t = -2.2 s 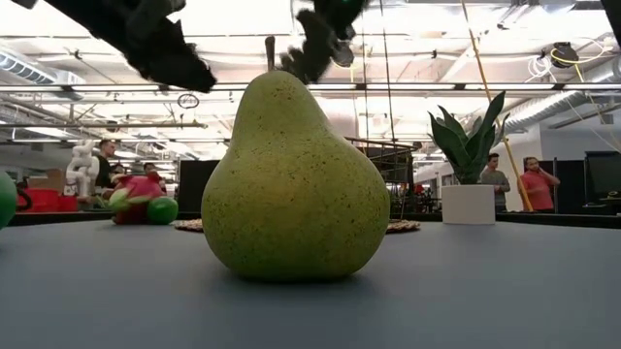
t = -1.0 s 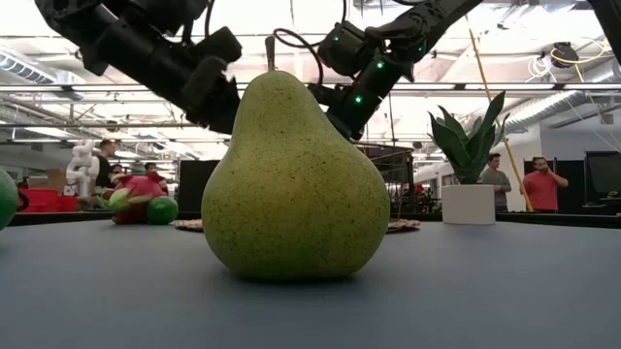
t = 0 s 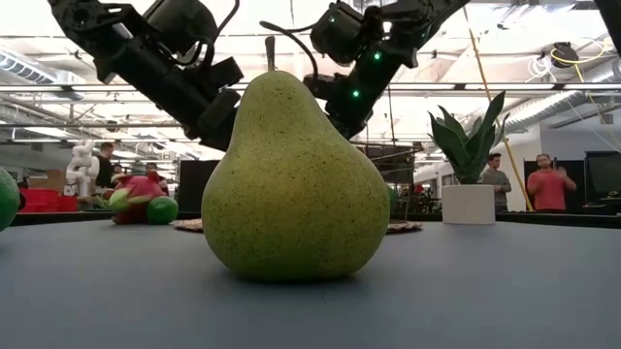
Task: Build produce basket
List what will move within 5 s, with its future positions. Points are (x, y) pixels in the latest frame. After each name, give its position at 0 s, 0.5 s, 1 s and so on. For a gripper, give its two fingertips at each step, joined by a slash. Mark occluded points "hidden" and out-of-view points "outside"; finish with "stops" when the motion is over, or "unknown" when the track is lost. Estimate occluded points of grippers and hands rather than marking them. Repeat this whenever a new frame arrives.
wire basket: (332, 181) (339, 180) (346, 180) stops
robot's left gripper: (252, 156)/(261, 156) (248, 146)/(258, 145) (205, 108)/(215, 104) (173, 83)/(181, 75) (160, 89)/(171, 81) (149, 116)/(163, 113) (196, 116)/(207, 110) (227, 85)/(234, 78) (231, 77)/(237, 70) (231, 80)/(235, 73) (230, 82)/(235, 76)
robot's right gripper: (314, 161)/(323, 154) (297, 146)/(307, 139) (293, 97)/(303, 90) (263, 0)/outside (208, 71)/(228, 61) (249, 88)/(260, 95) (334, 66)/(330, 100) (337, 81)/(346, 122) (299, 59)/(320, 112) (281, 130)/(299, 165) (278, 173)/(283, 190)

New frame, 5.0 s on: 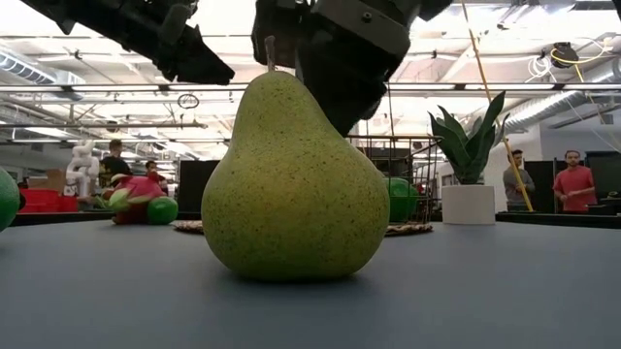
green bell pepper: hidden hidden hidden hidden hidden hidden hidden hidden hidden (258, 111) (288, 21)
robot's right gripper: (278, 173)/(283, 190) (294, 211)/(296, 216) (282, 206)/(285, 211) (262, 186)/(259, 195) (246, 169)/(242, 184) (246, 167)/(246, 175) (252, 133)/(257, 155) (242, 175)/(256, 204) (261, 197)/(272, 210) (255, 113)/(263, 139) (279, 6)/(288, 28)

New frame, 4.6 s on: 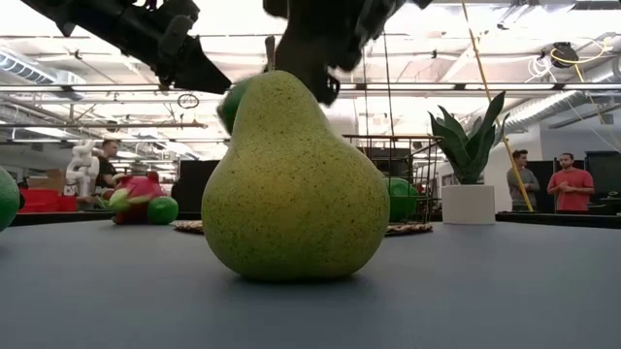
green bell pepper: (258, 111) (295, 35) (334, 108) (379, 185) (400, 198) stops
robot's left gripper: (226, 91)/(231, 86) (226, 91)/(232, 85) (226, 91)/(231, 86) (224, 95)/(230, 91) (222, 99)/(228, 95) (219, 105)/(225, 102) (218, 106)/(224, 104) (219, 106)/(225, 102) (222, 101)/(229, 96) (221, 102)/(228, 98) (223, 112)/(229, 109)
robot's right gripper: (257, 88)/(264, 116) (287, 10)/(299, 27) (314, 110)/(329, 115) (334, 163)/(350, 171) (330, 163)/(349, 172) (317, 123)/(333, 135) (316, 32)/(326, 66) (330, 4)/(323, 61) (330, 7)/(301, 88) (284, 19)/(244, 90) (250, 66)/(244, 74)

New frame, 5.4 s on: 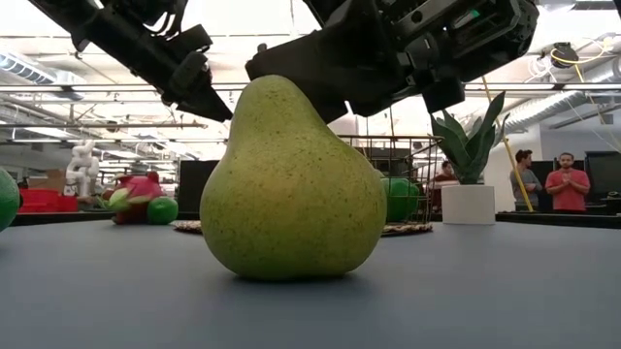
large green pear: (292, 185) (294, 148) (306, 37) (305, 35) (304, 32) (304, 89) (293, 158) (289, 181) (290, 188) (292, 193) (292, 195)
robot's right gripper: (253, 76)/(252, 76) (254, 31)/(254, 31) outside outside outside (297, 72)/(297, 72) (277, 131)/(277, 131) (272, 143)/(272, 143) (281, 160)/(284, 162) (281, 151)/(289, 155) (300, 78)/(307, 87)

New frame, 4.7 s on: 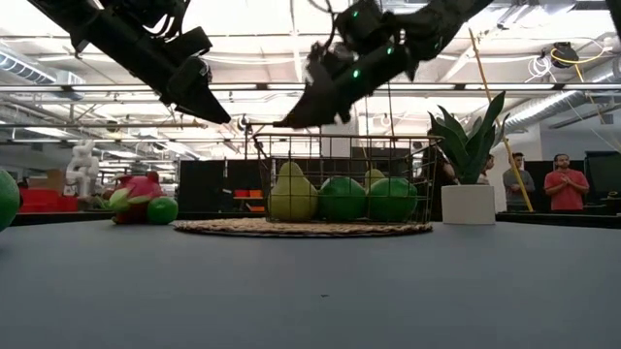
robot's left gripper: (224, 122)/(231, 121) (224, 123)/(230, 122) (226, 120)/(233, 118) (227, 118)/(233, 117) (234, 108)/(240, 106) stops
robot's right gripper: (284, 120)/(292, 126) (318, 63)/(324, 75) (373, 67)/(380, 81) (474, 100)/(484, 111) outside outside outside outside outside outside outside

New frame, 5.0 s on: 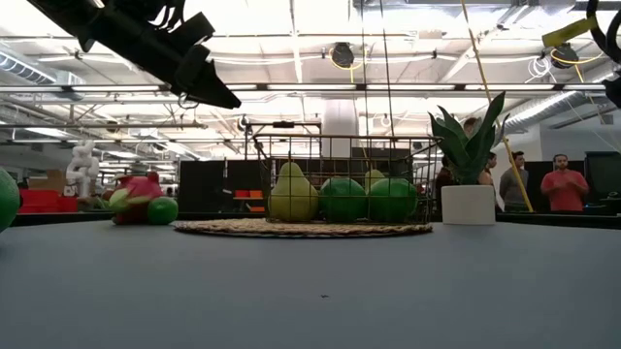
robot's left gripper: (236, 105)/(241, 105) (236, 104)/(242, 104) (238, 100)/(245, 99) (240, 95)/(247, 94) (240, 95)/(247, 95) (241, 93)/(247, 94) (247, 79)/(253, 80) stops
robot's right gripper: outside outside (449, 88)/(458, 109) (463, 82)/(468, 111) outside outside outside outside outside outside outside

